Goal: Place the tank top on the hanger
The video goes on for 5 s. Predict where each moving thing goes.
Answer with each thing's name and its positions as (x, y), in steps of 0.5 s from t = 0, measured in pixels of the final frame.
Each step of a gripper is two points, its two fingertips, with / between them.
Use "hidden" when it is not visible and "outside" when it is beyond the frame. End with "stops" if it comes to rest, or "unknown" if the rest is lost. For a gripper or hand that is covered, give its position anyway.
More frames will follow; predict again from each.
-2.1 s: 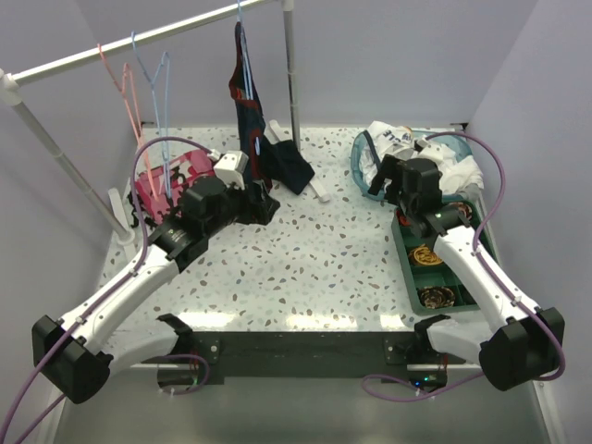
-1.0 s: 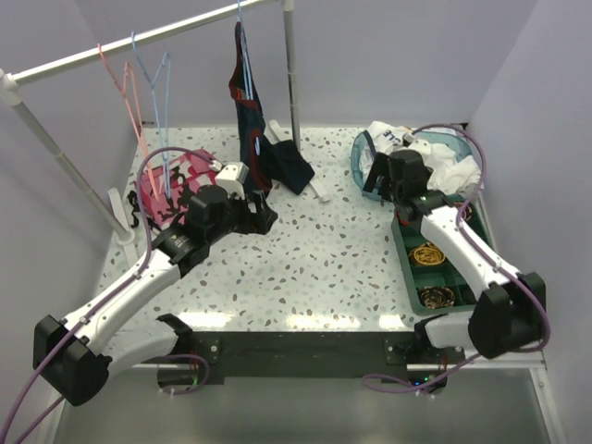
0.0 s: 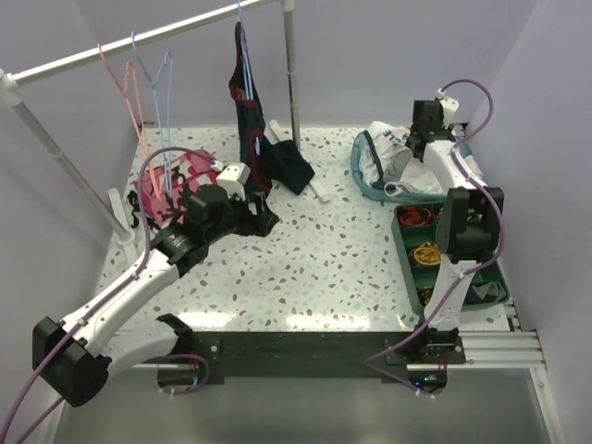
white tank top: (446, 168) (444, 165) (431, 148) (381, 143) (310, 224) (305, 250) stops
robot's left gripper: (252, 213)/(277, 218) (252, 213)/(277, 218) (251, 212)/(276, 217) (250, 208)/(275, 212) (254, 223)/(269, 225) (282, 284)/(288, 286) (291, 288)/(300, 293) (295, 291)/(295, 291) (288, 279)/(288, 279) (281, 262)/(281, 262) (291, 283)/(300, 289)
robot's right gripper: (420, 144)/(434, 150) (427, 148)/(427, 148) (452, 91)/(452, 91) (399, 73)/(399, 73) (343, 255)/(359, 259) (334, 239)/(349, 239) (310, 243)/(322, 237) (310, 249)/(318, 244) (318, 234)/(318, 234) (327, 222)/(327, 222) (332, 235)/(333, 235)

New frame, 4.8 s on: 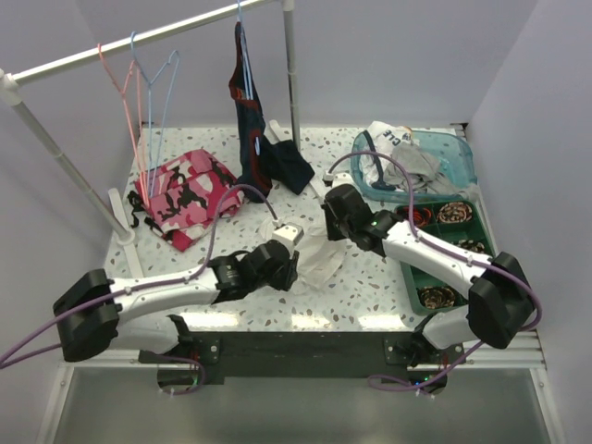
white tank top: (305, 250) (305, 250) (305, 250) (304, 248) (302, 247) (306, 232) (312, 214) (319, 219) (317, 238) (316, 251) (316, 251)
robot's left gripper: (289, 272)/(296, 276) (289, 283)/(299, 289) (292, 287)/(292, 287) (268, 272)/(268, 272) (251, 257)/(251, 257) (257, 243)/(257, 243) (263, 155)/(263, 155) (261, 185)/(261, 185) (262, 284)/(263, 284) (272, 275)/(285, 286) (238, 125)/(263, 126)
robot's right gripper: (329, 227)/(330, 227) (333, 236)/(335, 236) (333, 235)/(336, 235) (329, 241)/(336, 239) (321, 247)/(326, 245) (335, 219)/(335, 219) (354, 146)/(354, 146) (361, 188)/(361, 188) (357, 266)/(360, 266) (355, 261)/(371, 263) (343, 244)/(361, 245)

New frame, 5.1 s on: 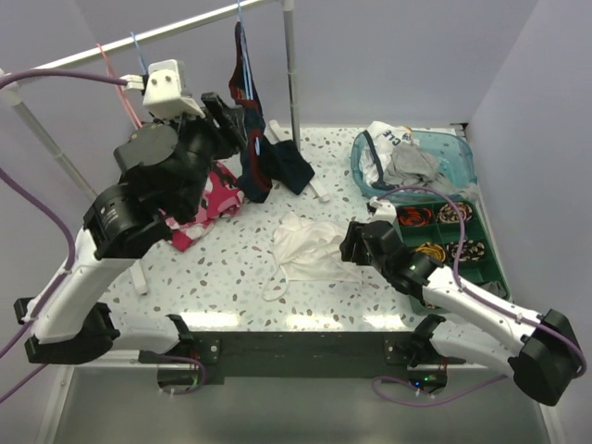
light blue wire hanger: (163, 117) (167, 117) (169, 116) (171, 111) (169, 108) (162, 112) (168, 132) (174, 169) (186, 229) (206, 253) (227, 263)
robot's left gripper: (213, 110)/(240, 106) (146, 109)/(174, 101) (151, 102)/(171, 97) (163, 94)/(166, 93) (160, 83)/(160, 83) (152, 84)/(152, 83) (165, 111)/(165, 111) (171, 145)/(171, 145) (191, 211)/(191, 211) (216, 246)/(216, 246) (231, 251)/(231, 251)
robot's right gripper: (341, 246)/(359, 246) (336, 243)/(354, 243) (336, 244)/(354, 243) (337, 244)/(355, 244) (336, 244)/(354, 243) (335, 243)/(354, 243) (335, 243)/(354, 242) (335, 243)/(353, 242) (335, 242)/(353, 241) (339, 251)/(354, 249) (330, 263)/(341, 260)

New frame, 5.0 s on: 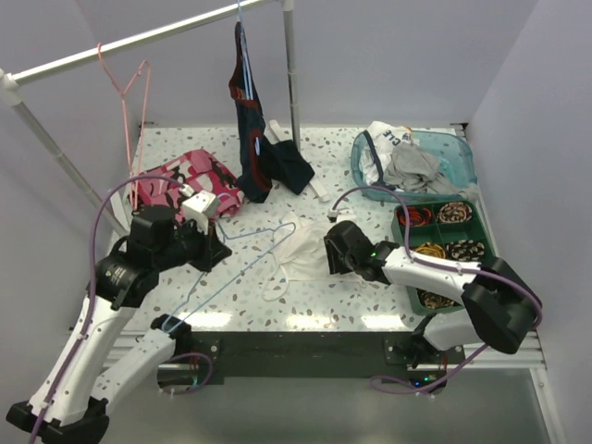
light blue wire hanger: (226, 263) (243, 264) (247, 262) (248, 263) (250, 265) (258, 270) (274, 272) (304, 259) (328, 253) (340, 241) (345, 239)
robot's left gripper: (231, 250)/(231, 251) (249, 253)/(249, 253) (253, 252)/(253, 252) (254, 254)/(254, 254) (254, 256)/(254, 256) (262, 262)/(262, 262) (278, 266)/(278, 266) (307, 255)/(307, 255) (328, 251)/(328, 251) (338, 240)/(338, 240) (346, 234)/(346, 234)
robot's right gripper: (330, 263)/(341, 260) (334, 261)/(338, 260) (333, 260)/(340, 258) (334, 264)/(341, 262) (339, 265)/(339, 264) (338, 244)/(339, 244) (344, 240)/(344, 240) (347, 237)/(347, 237) (349, 233)/(352, 233) (355, 229)/(368, 227) (334, 220)/(346, 217)

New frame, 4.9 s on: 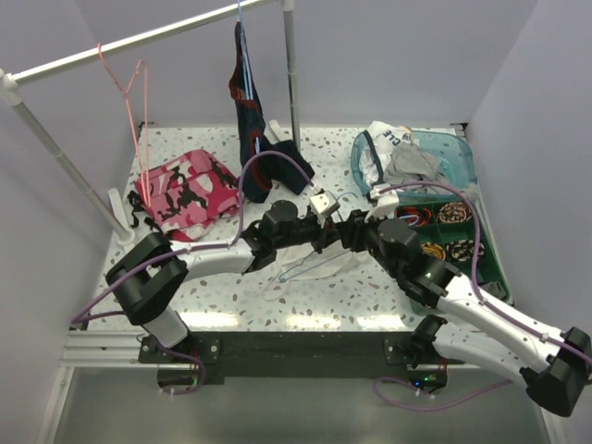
light blue wire hanger: (344, 239) (346, 241) (347, 246) stops
robot's left gripper: (345, 233)/(346, 233) (347, 234)/(348, 234) (348, 234)/(348, 234) (345, 232)/(347, 234) (337, 221)/(343, 227) (297, 216)/(304, 220) (254, 269)/(261, 269) (254, 295)/(261, 296) (260, 291)/(266, 292) (264, 291)/(264, 291) (270, 261)/(270, 261)
robot's right gripper: (337, 223)/(348, 220) (335, 213)/(345, 210) (342, 210)/(342, 210) stops

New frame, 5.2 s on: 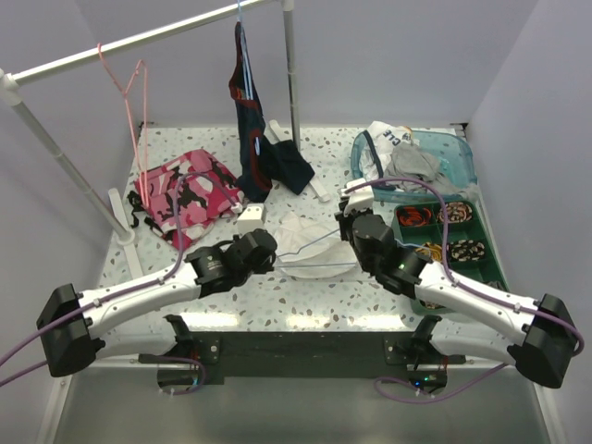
white tank top: (316, 248) (316, 241) (318, 223) (312, 213) (310, 216) (311, 216) (312, 216) (310, 221) (299, 224) (248, 210) (217, 222)
light blue wire hanger: (349, 248) (333, 227) (315, 184) (299, 154) (295, 154) (298, 157) (298, 162) (288, 172) (268, 173) (207, 138) (178, 137)
robot's left gripper: (268, 255)/(268, 255) (276, 221)/(276, 221) (272, 175)/(273, 175) (253, 123)/(270, 130) (260, 135)/(277, 155) (275, 146)/(284, 164) (281, 170)/(286, 180) (277, 181)/(278, 181) (257, 187)/(257, 187) (196, 159)/(197, 159) (164, 172)/(164, 172)
robot's right gripper: (343, 207)/(343, 206) (327, 185)/(328, 185) (307, 136)/(308, 136) (301, 98)/(302, 97) (294, 101)/(295, 100) (296, 107)/(297, 107) (293, 110)/(294, 109) (283, 120)/(288, 116) (272, 144)/(308, 115) (309, 126)/(351, 107) (303, 127)/(346, 110)

